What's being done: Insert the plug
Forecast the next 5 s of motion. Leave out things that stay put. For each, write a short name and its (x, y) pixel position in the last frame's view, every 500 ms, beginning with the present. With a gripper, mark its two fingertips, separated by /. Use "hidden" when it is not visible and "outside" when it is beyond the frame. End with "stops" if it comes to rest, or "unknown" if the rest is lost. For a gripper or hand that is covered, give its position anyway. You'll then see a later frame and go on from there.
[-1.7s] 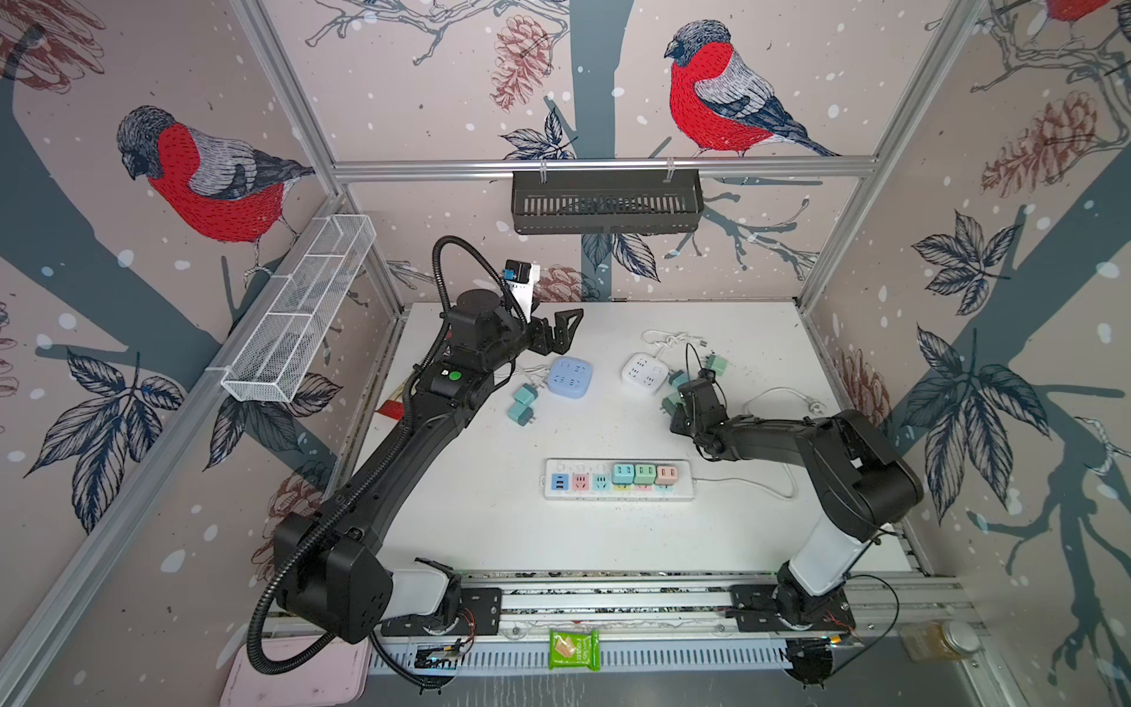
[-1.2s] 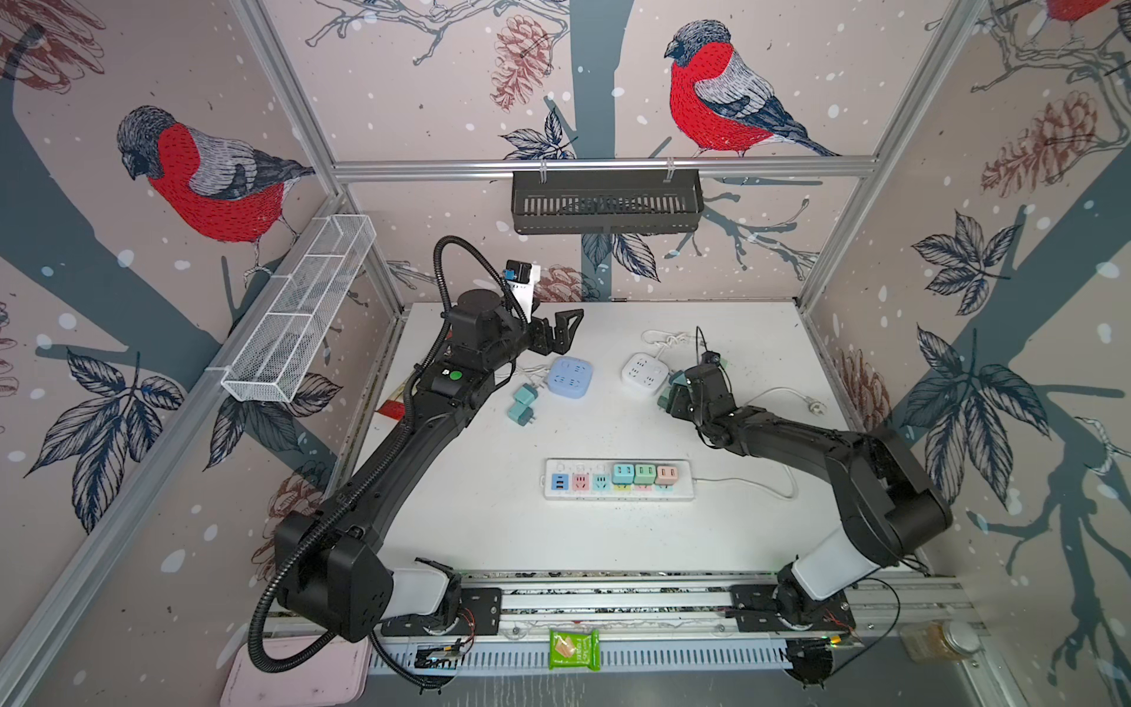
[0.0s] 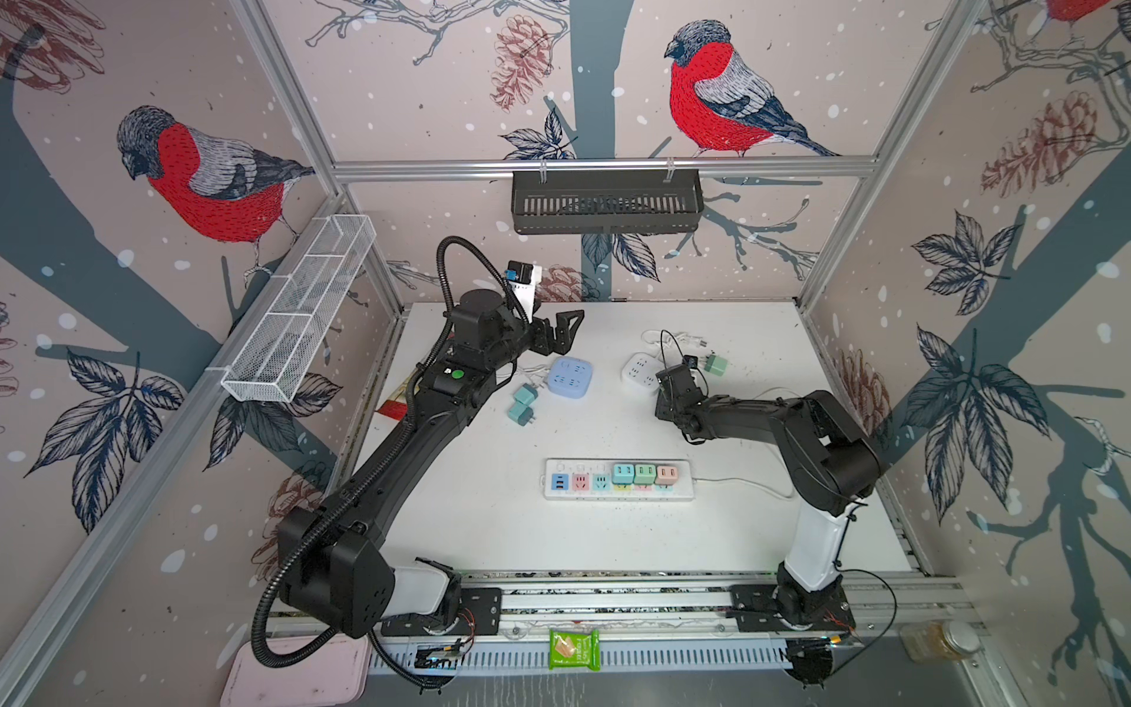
light green plug: hidden hidden hidden hidden (710, 401) (698, 413) (684, 428) (672, 436) (669, 440) (664, 445) (658, 452)
robot's left gripper: (541, 301)/(582, 313) (542, 302)/(582, 314) (528, 300)/(571, 308) (492, 342)/(534, 337) (510, 401)/(550, 395) (544, 389)/(581, 399) (606, 397)/(634, 420) (636, 413)/(659, 439) (658, 428)/(676, 453) (665, 439)/(675, 451) (661, 451)/(669, 461)
robot's right gripper: (664, 401)/(691, 405) (669, 398)/(684, 400) (677, 380)/(695, 383) (704, 392)/(723, 393) (696, 399)/(714, 398) (687, 411)/(706, 406) (671, 430)/(688, 417) (657, 442)/(674, 426) (654, 445)/(671, 429) (652, 447)/(668, 432) (646, 458)/(661, 443)

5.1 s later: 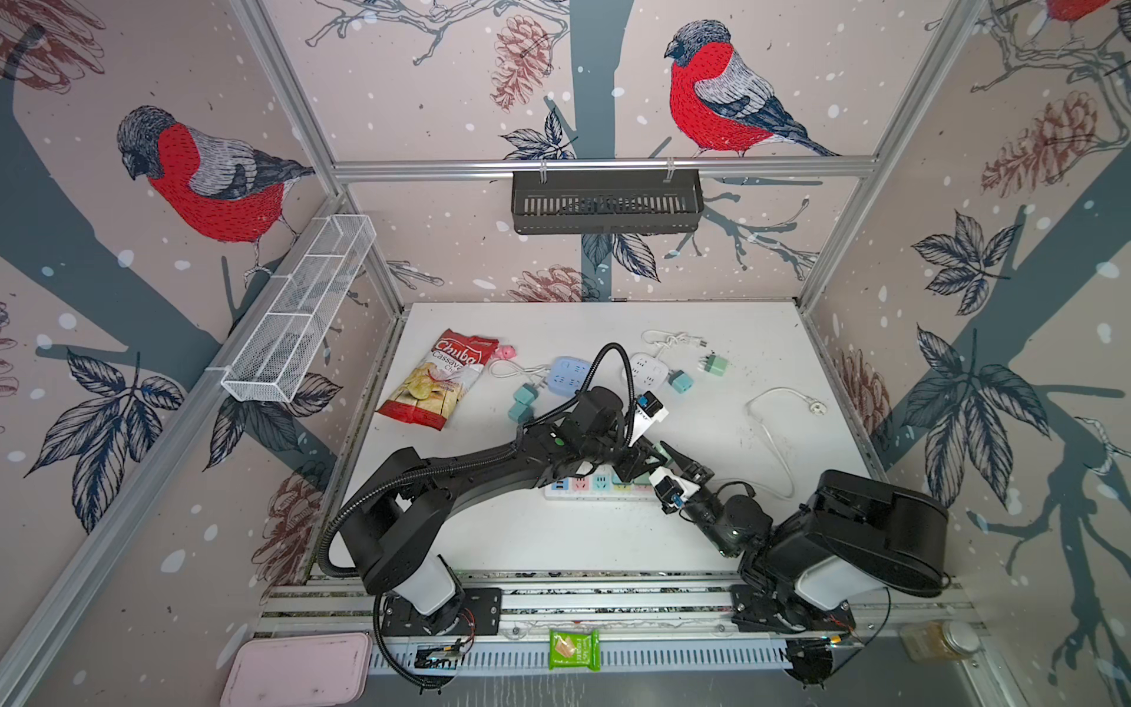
light green plug: (657, 454) (657, 442) (603, 431) hidden hidden hidden hidden hidden hidden hidden hidden
robot's left gripper: (660, 453)/(668, 463) (655, 439)/(662, 450) (595, 429)/(604, 442) (651, 398)/(658, 415) (589, 448)/(590, 463) (593, 451)/(595, 466) (598, 453)/(600, 467) (601, 464)/(602, 478) stops
robot's right gripper: (646, 459)/(661, 444) (647, 454)/(687, 424) (685, 415)/(736, 397) (710, 402)/(761, 391) (708, 403)/(756, 393) stops

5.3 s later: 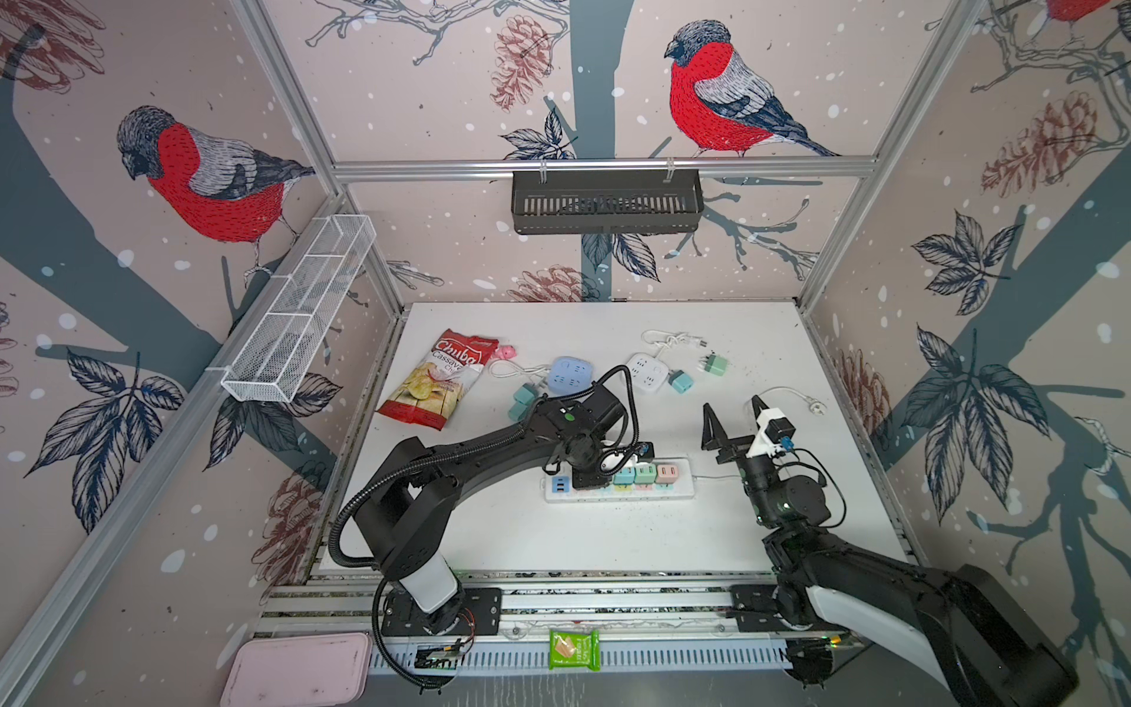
robot's left gripper: (605, 469)/(606, 483) (604, 469)/(605, 482) (602, 470)/(603, 483) (601, 472)/(602, 485) (601, 429)/(608, 478) (529, 381)/(576, 404) (499, 413)/(545, 421) (506, 402)/(553, 409) (513, 402)/(558, 410) stops
robot's right gripper: (707, 405)/(753, 397) (707, 405)/(753, 397) (707, 405)/(752, 397) (726, 399)/(769, 400) (729, 400)/(770, 408) (718, 394)/(760, 402) (702, 382)/(740, 388) (676, 367)/(710, 374) (668, 359)/(703, 365) (672, 376)/(707, 382) (683, 391)/(719, 399)

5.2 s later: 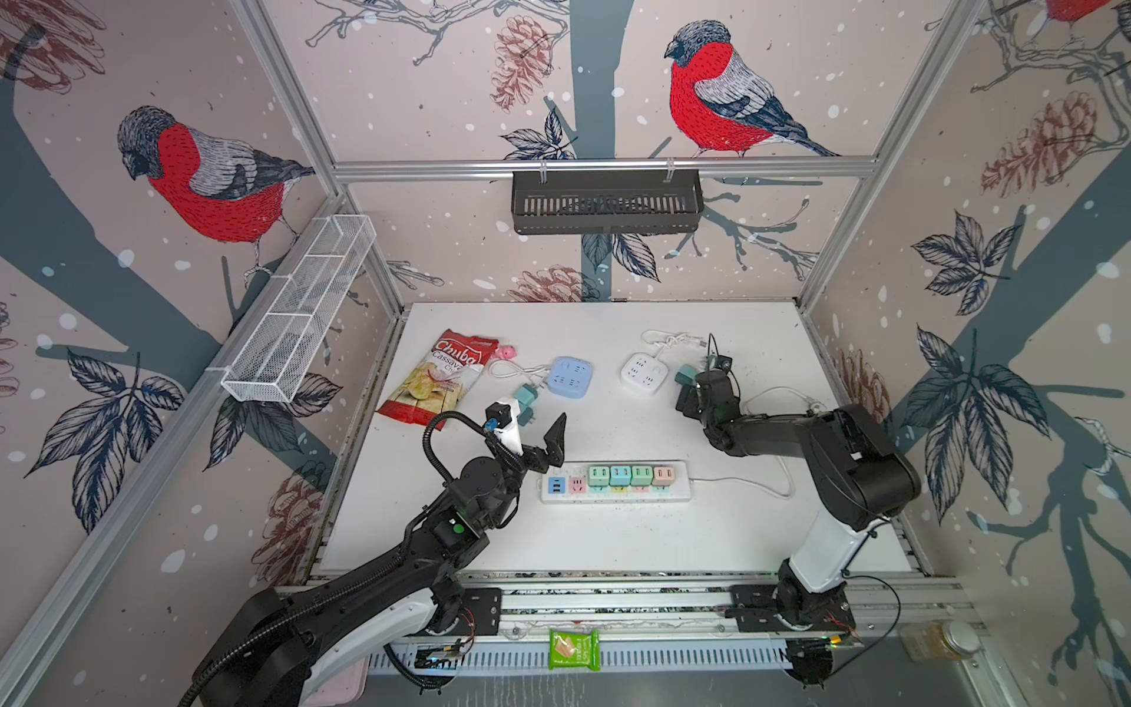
teal plug: (686, 375) (684, 376) hidden hidden hidden hidden (680, 398) (674, 412) (665, 430) (659, 443) (656, 449)
robot's left gripper: (519, 405)/(563, 414) (519, 406)/(564, 415) (521, 405)/(566, 415) (523, 405)/(567, 415) (525, 405)/(569, 415) (508, 402)/(552, 396) (525, 401)/(571, 401) (542, 407)/(587, 424) (521, 397)/(564, 388) (575, 405)/(615, 429) (636, 427)/(659, 458)
robot's right gripper: (684, 390)/(718, 399) (671, 373)/(704, 381) (673, 374)/(701, 381) (675, 376)/(699, 382) (678, 374)/(695, 378) (679, 383)/(696, 386) (677, 388)/(695, 388) (666, 407)/(684, 400) (655, 434)/(671, 422) (649, 455)/(662, 438) (645, 459)/(658, 442)

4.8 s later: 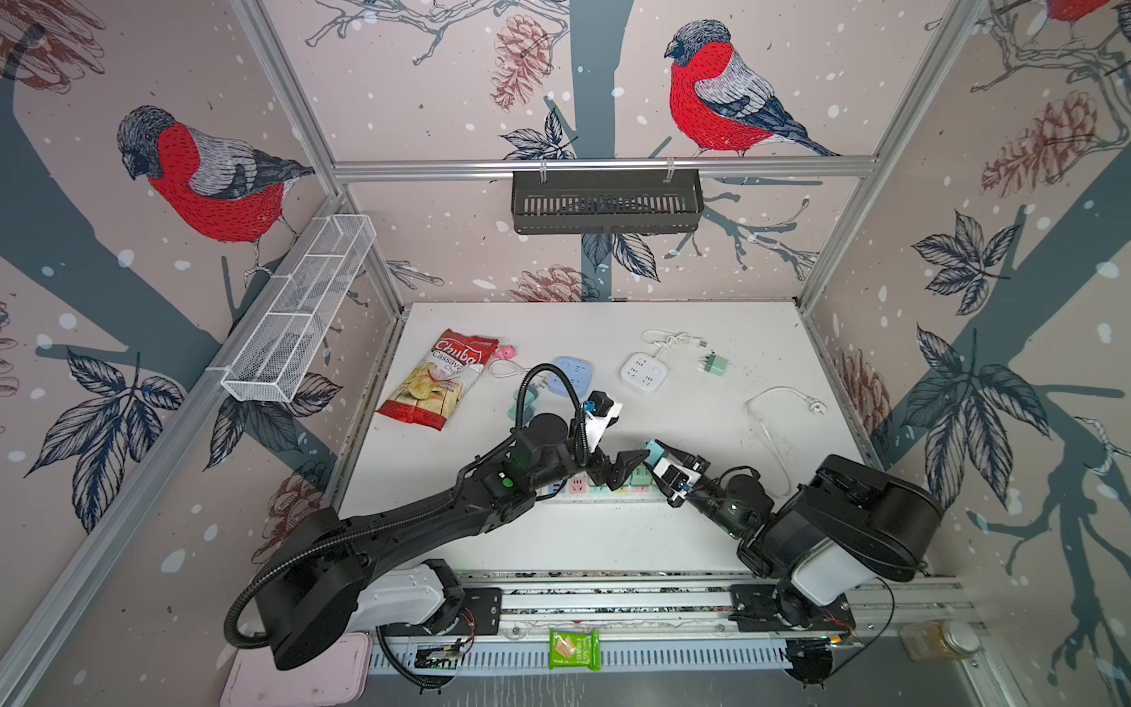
teal plug: (654, 452) (659, 444) (657, 445) (656, 447) (659, 452) (661, 456) (643, 433) (611, 392) hidden hidden hidden
robot's left gripper: (619, 418)/(648, 452) (644, 433)/(665, 464) (652, 442)/(667, 462) (652, 446)/(664, 460) (651, 449)/(664, 466) (653, 453)/(660, 462) (636, 433)/(644, 444) (597, 385)/(608, 398) (563, 407)/(569, 420) (556, 434)/(560, 448) (563, 451)/(565, 465)
robot's right gripper: (643, 460)/(655, 443) (649, 451)/(663, 435) (647, 453)/(661, 436) (644, 457)/(658, 440) (642, 461)/(655, 444) (642, 461)/(655, 444) (645, 455)/(681, 422) (678, 420)/(726, 401) (731, 393)/(781, 399) stops

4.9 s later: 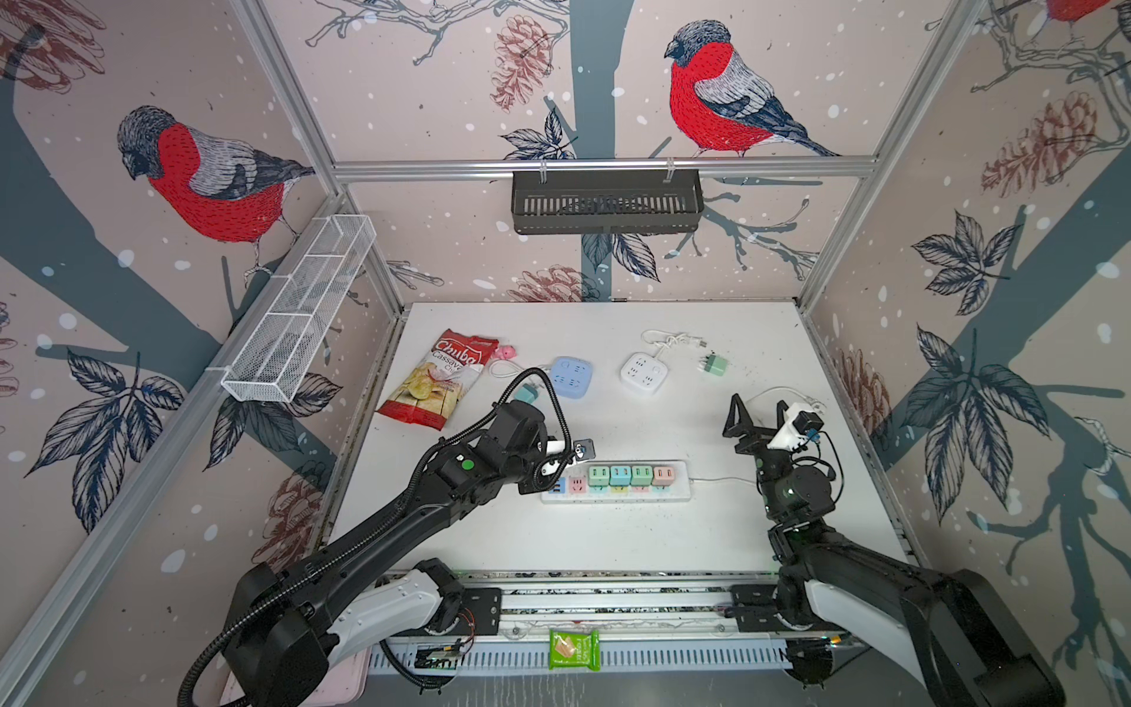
robot's left gripper: (562, 449)/(564, 463) (579, 468)/(579, 483) (578, 474)/(578, 489) (579, 473)/(579, 486) (583, 469)/(583, 482) (582, 470)/(582, 483) (581, 471)/(582, 484) (579, 464)/(580, 487) (582, 455)/(584, 478) (586, 391)/(609, 435) (500, 387)/(551, 386)

